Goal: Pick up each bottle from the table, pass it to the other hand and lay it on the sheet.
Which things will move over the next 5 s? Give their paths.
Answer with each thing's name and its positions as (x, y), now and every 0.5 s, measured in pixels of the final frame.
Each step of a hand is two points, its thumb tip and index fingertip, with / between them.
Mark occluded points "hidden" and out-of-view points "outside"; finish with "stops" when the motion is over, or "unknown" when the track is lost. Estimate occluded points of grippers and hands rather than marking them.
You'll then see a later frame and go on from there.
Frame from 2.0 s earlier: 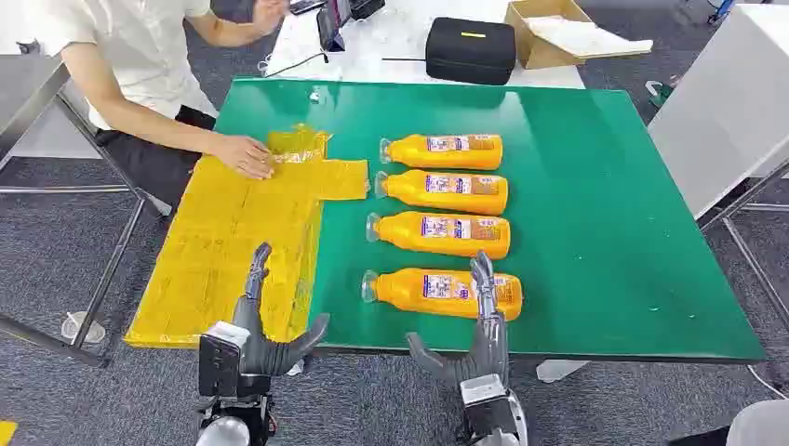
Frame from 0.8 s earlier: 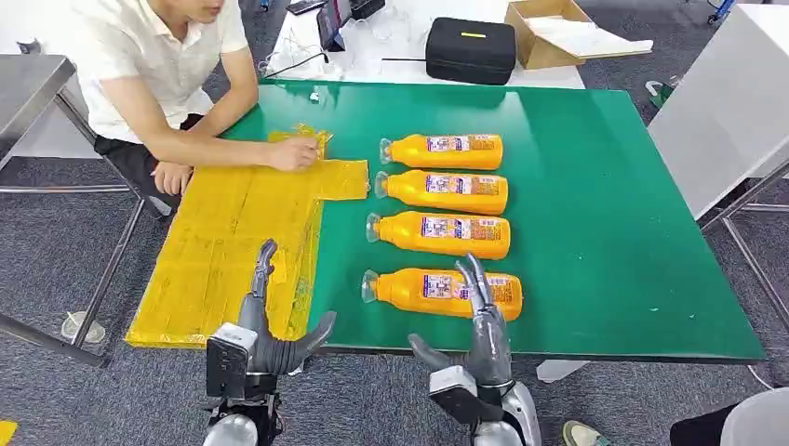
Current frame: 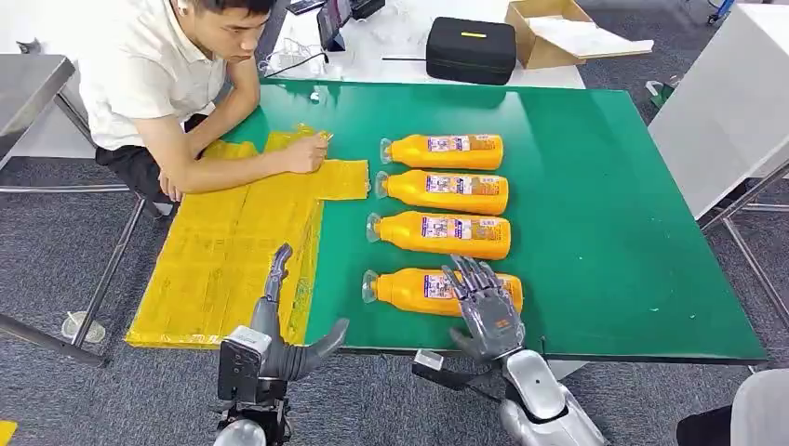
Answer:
orange detergent bottle: (446, 292) (445, 288) (444, 282) (445, 283) (445, 280) (445, 276) (445, 268) (444, 260) (434, 256) (382, 269) (330, 281)
left robot hand: (345, 320)/(288, 245) (346, 317)/(288, 242) (347, 316)/(290, 240) (348, 315)/(290, 238) (348, 316)/(290, 238) (346, 318)/(290, 241) (339, 322)/(285, 250) (331, 327)/(280, 260) (329, 330)/(280, 268) (346, 330)/(296, 269) (362, 330)/(313, 271)
right robot hand: (451, 330)/(444, 266) (457, 319)/(445, 258) (459, 309)/(451, 245) (456, 313)/(460, 245) (460, 307)/(458, 251) (461, 301)/(459, 254) (457, 298)/(465, 248) (452, 296)/(472, 242) (441, 295)/(466, 239) (400, 305)/(411, 247) (359, 314)/(356, 255)

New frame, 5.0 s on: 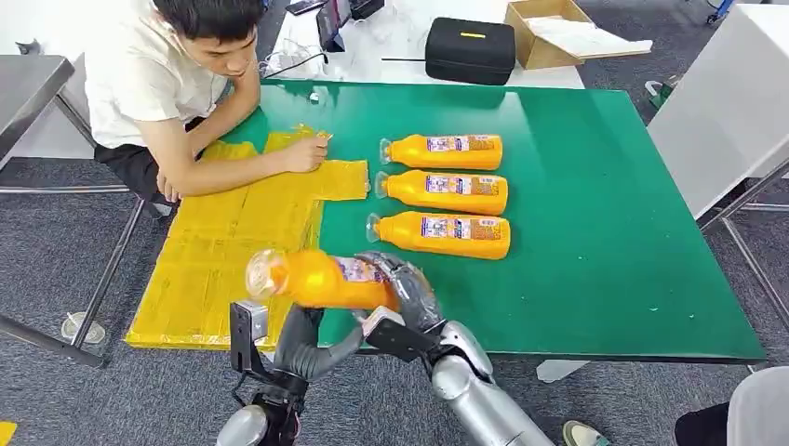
orange detergent bottle: (330, 281) (319, 290) (309, 295) (304, 290) (287, 285) (240, 282) (224, 282) (234, 273) (245, 265) stops
left robot hand: (362, 330)/(313, 271) (353, 318)/(307, 260) (341, 304)/(304, 250) (334, 292)/(313, 257) (318, 286)/(290, 255) (273, 291)/(235, 252) (251, 304)/(245, 252) (255, 297)/(259, 245) (260, 290)/(274, 238) (262, 289)/(279, 237) (266, 296)/(280, 241)
right robot hand: (359, 314)/(356, 255) (348, 324)/(340, 265) (337, 333)/(331, 272) (326, 334)/(330, 270) (337, 353)/(351, 268) (405, 343)/(450, 270) (443, 320)/(505, 257) (435, 319)/(494, 256) (426, 317)/(484, 254) (420, 318)/(477, 255) (419, 322)/(473, 258)
second person's hand: outside outside outside outside outside outside (728, 188)/(720, 215) (734, 194)/(728, 218) (739, 199)/(735, 222) (756, 195)/(755, 216) outside

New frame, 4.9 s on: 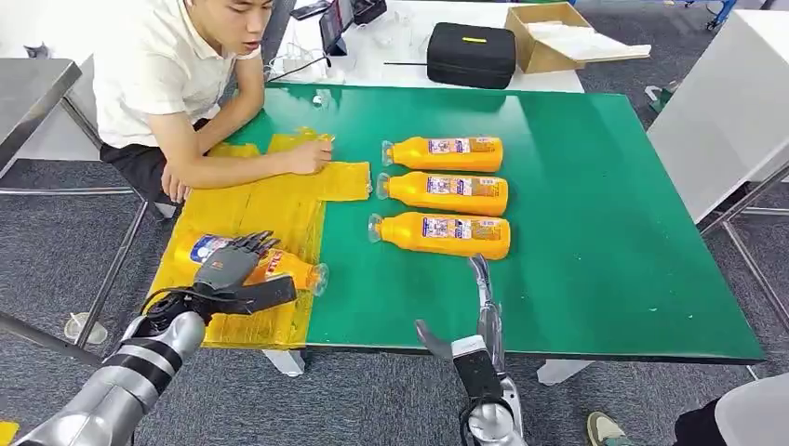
orange detergent bottle: (247, 264) (244, 267) (244, 267) (244, 267) (244, 267) (244, 256) (246, 198) (245, 189) stops
orange detergent bottle: (443, 234) (443, 234) (443, 234) (449, 258) (457, 270) (460, 265) (465, 253) (462, 248) (449, 257) (411, 261) (366, 264)
left robot hand: (264, 293)/(279, 240) (274, 308)/(285, 245) (292, 329)/(308, 255) (355, 343)/(346, 255) (373, 343)/(362, 254) (375, 337)/(366, 250) (377, 331)/(364, 246) (378, 331)/(361, 243) (359, 308)/(323, 234) (364, 303)/(323, 235) (376, 306)/(333, 240)
right robot hand: (418, 322)/(472, 257) (423, 325)/(478, 262) (423, 326)/(476, 262) (455, 309)/(471, 245) (467, 306)/(473, 238) (472, 294)/(476, 231) (479, 279)/(484, 234) (484, 284)/(485, 235) (456, 301)/(470, 249) (417, 310)/(431, 255) (378, 318)/(387, 257)
human hand on the left: (329, 142)/(332, 150) (328, 140)/(330, 149) (355, 182)/(355, 205) (386, 240)/(380, 262) (386, 256)/(376, 277) (329, 232)/(317, 257) (288, 173)/(288, 203) (200, 145)/(200, 160) (44, 161)/(38, 180) (71, 184)/(63, 206) (147, 207)/(138, 229)
human hand on the right: (190, 185)/(182, 202) (187, 182)/(180, 201) (189, 180)/(180, 200) (193, 178)/(181, 201) (193, 178)/(181, 201) (191, 180)/(181, 201) (189, 180)/(180, 201) (189, 183)/(178, 205) (187, 180)/(176, 201) (126, 141)/(117, 161) (52, 95)/(44, 112)

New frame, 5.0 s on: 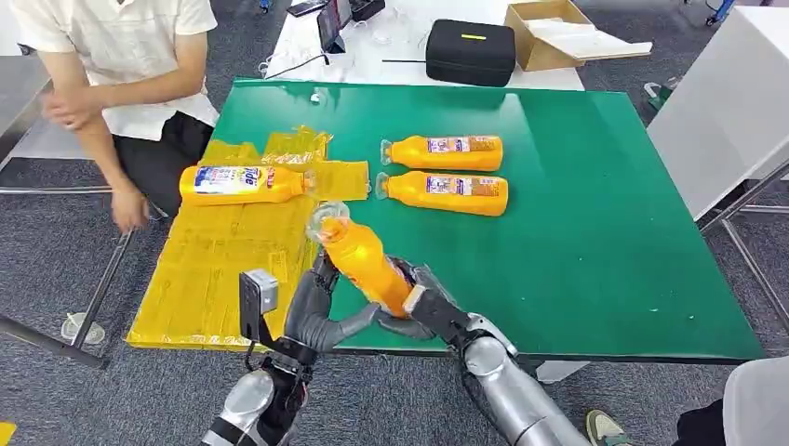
orange detergent bottle: (366, 264) (340, 276) (340, 275) (317, 269) (273, 256) (253, 260) (245, 261) (244, 255) stops
left robot hand: (376, 306)/(333, 240) (370, 294)/(340, 229) (369, 291)/(346, 229) (340, 269)/(297, 234) (307, 253)/(245, 238) (283, 275)/(266, 233) (269, 283)/(278, 238) (269, 280)/(279, 232) (270, 279)/(279, 228) (291, 269)/(288, 212) (325, 267)/(307, 198)
right robot hand: (378, 318)/(387, 257) (355, 325)/(365, 267) (351, 324)/(365, 267) (348, 344)/(360, 268) (354, 351)/(371, 266) (386, 332)/(415, 252) (392, 331)/(426, 254) (390, 327)/(425, 254) (387, 327)/(423, 255) (392, 334)/(428, 261) (406, 339)/(438, 267)
human hand on the left: (147, 207)/(138, 229) (128, 203)/(131, 213) (68, 260)/(57, 274) (148, 209)/(141, 228) (177, 188)/(170, 206) (165, 201)/(153, 214) (172, 201)/(158, 217) (183, 145)/(179, 165) (216, 101)/(220, 124) (281, 99)/(288, 120) (372, 170)/(371, 189)
human hand on the right: (52, 95)/(44, 112) (27, 41)/(15, 52) (162, 127)/(150, 145) (175, 150)/(163, 160) (176, 158)/(164, 165) (167, 164)/(154, 170) (168, 165)/(154, 171) (169, 127)/(152, 131) (166, 107)/(152, 112) (167, 113)/(152, 119) (158, 117)/(144, 120)
second person's hand: outside outside outside outside outside (718, 197)/(714, 223) (698, 196)/(697, 221) (698, 195)/(698, 220) outside outside outside

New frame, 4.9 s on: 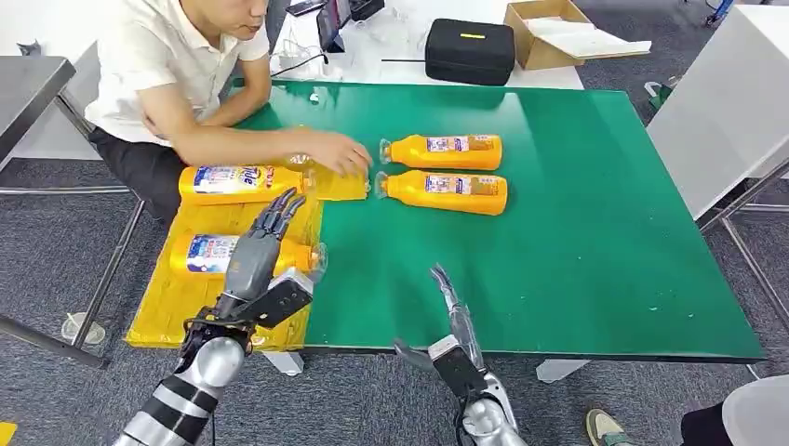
orange detergent bottle: (244, 184) (244, 184) (244, 184) (246, 181) (251, 169) (256, 150) (261, 137) (261, 131) (261, 126) (261, 132) (263, 136)
orange detergent bottle: (245, 255) (245, 255) (246, 254) (246, 237) (246, 202) (248, 185) (249, 182) (251, 181) (254, 170) (254, 163) (255, 162)
orange detergent bottle: (445, 191) (454, 243) (460, 273) (460, 269) (459, 267) (449, 270) (435, 275) (434, 275) (430, 276) stops
left robot hand: (320, 262)/(304, 197) (345, 287)/(315, 203) (364, 299)/(326, 206) (373, 294)/(334, 201) (379, 291)/(340, 196) (385, 292)/(345, 196) (387, 296)/(349, 201) (387, 296)/(349, 201) (389, 294)/(351, 200) (392, 292)/(354, 199) (372, 290)/(334, 206)
right robot hand: (397, 343)/(433, 270) (442, 326)/(460, 258) (476, 310)/(486, 242) (491, 296)/(502, 228) (495, 289)/(501, 229) (486, 291)/(489, 237) (470, 296)/(472, 237) (469, 297)/(470, 236) (466, 297)/(457, 243) (461, 301)/(447, 252) (457, 304)/(450, 254)
human hand on the left: (367, 155)/(367, 174) (391, 229)/(384, 251) (352, 257)/(345, 287) (271, 216)/(273, 249) (268, 183)/(277, 207) (250, 191)/(259, 213) (217, 234)/(221, 251) (232, 183)/(243, 205) (240, 152)/(249, 174) (239, 145)/(245, 167) (232, 161)/(238, 181)
human hand on the right: (158, 117)/(144, 121) (159, 115)/(143, 117) (162, 117)/(145, 118) (178, 113)/(166, 121) (230, 120)/(224, 137) (262, 118)/(253, 130) (217, 42)/(205, 54) (248, 92)/(257, 100) (252, 111)/(276, 114) (238, 121)/(266, 124) (239, 126)/(266, 129)
second person's hand: outside outside outside outside outside outside (782, 150)/(748, 122) (769, 174)/(737, 148) (755, 195)/(724, 173) (756, 192)/(722, 173) outside

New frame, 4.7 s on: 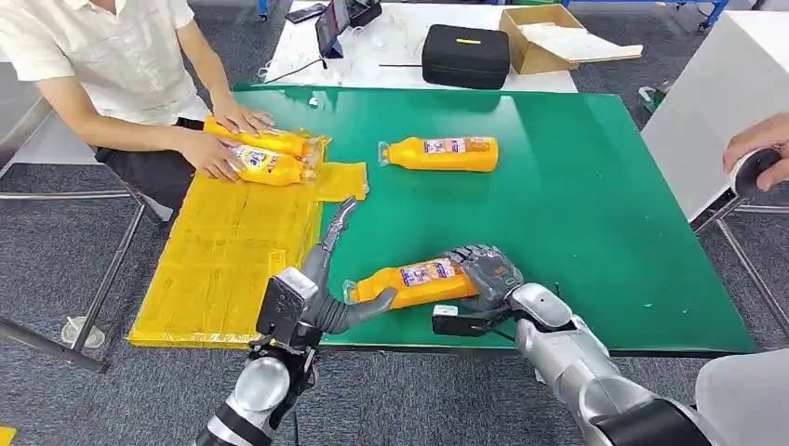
orange detergent bottle: (423, 282) (430, 272) (437, 263) (400, 261) (336, 265) (324, 266) (304, 259) (282, 251) (260, 243) (269, 244) (271, 257)
left robot hand: (393, 291)/(355, 198) (358, 289)/(320, 211) (322, 288)/(285, 223) (333, 294)/(290, 230) (371, 305)/(320, 233) (367, 294)/(328, 221) (349, 282)/(302, 225) (327, 269)/(268, 235) (304, 256)/(234, 244) (283, 261)/(263, 222) (279, 275)/(286, 230)
right robot hand: (460, 303)/(445, 254) (456, 305)/(454, 254) (452, 306)/(462, 254) (419, 310)/(427, 251) (369, 314)/(365, 248) (358, 317)/(353, 249) (353, 326)/(357, 252) (348, 337)/(365, 256) (344, 347)/(374, 260) (426, 322)/(454, 236) (415, 320)/(461, 241)
human hand on the left: (238, 145)/(244, 168) (228, 171)/(234, 191) (218, 197)/(224, 214) (215, 206)/(220, 223) (215, 206)/(221, 223) (215, 205)/(220, 222) (200, 195)/(204, 214) (181, 183)/(184, 204) (163, 171)/(164, 193) (187, 159)/(185, 184) (194, 153)/(192, 176)
human hand on the right: (233, 129)/(260, 133) (243, 124)/(269, 126) (254, 119)/(279, 120) stops
second person's hand: (761, 185)/(725, 168) outside outside outside outside outside outside outside outside (734, 203)/(741, 230) (707, 197)/(714, 222)

